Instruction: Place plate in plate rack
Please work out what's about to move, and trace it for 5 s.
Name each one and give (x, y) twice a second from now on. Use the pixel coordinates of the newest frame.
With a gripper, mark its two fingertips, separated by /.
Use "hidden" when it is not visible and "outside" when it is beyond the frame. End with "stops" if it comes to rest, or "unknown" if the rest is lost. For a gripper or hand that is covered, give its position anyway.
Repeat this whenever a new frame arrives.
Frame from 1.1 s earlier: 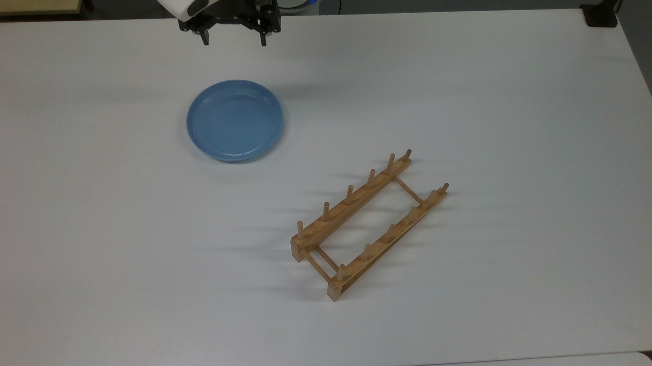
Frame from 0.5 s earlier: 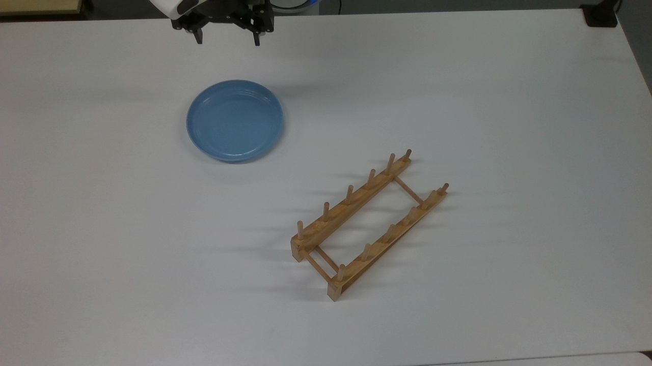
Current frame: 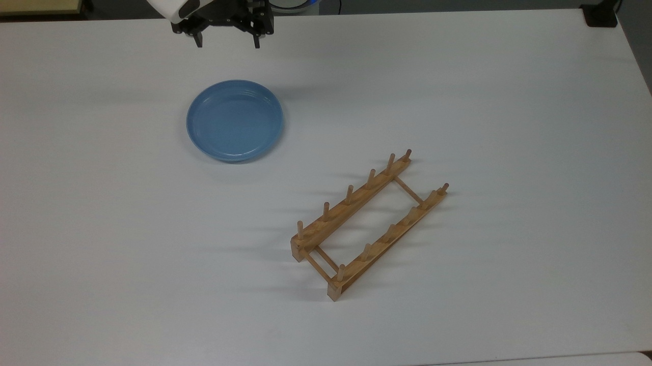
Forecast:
blue plate: (234, 121) (234, 121) (234, 121) (234, 121) (234, 121) (241, 124) (250, 130) (246, 125) (235, 95) (273, 90) (347, 145)
gripper: (202, 44)/(254, 45) (178, 66)/(227, 61) (166, 95)/(208, 92) (162, 113)/(200, 107) (168, 129)/(200, 123) (186, 137)/(197, 135) (206, 140)/(208, 139) (201, 130)/(203, 130) (167, 92)/(170, 92) (199, 66)/(202, 66) (303, 127)/(306, 128)

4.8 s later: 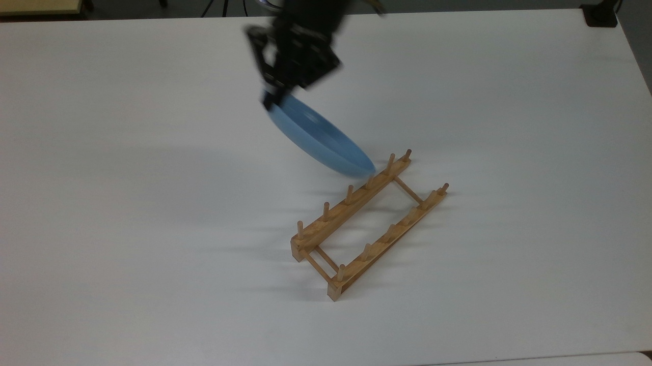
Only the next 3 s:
blue plate: (321, 133) (380, 160) (394, 168) (404, 176) stops
gripper: (259, 103)/(262, 103) (341, 132)/(343, 133) (365, 143)/(367, 144) (372, 150)/(391, 155) (377, 140)/(421, 150) (354, 101)/(409, 105) (239, 50)/(293, 56)

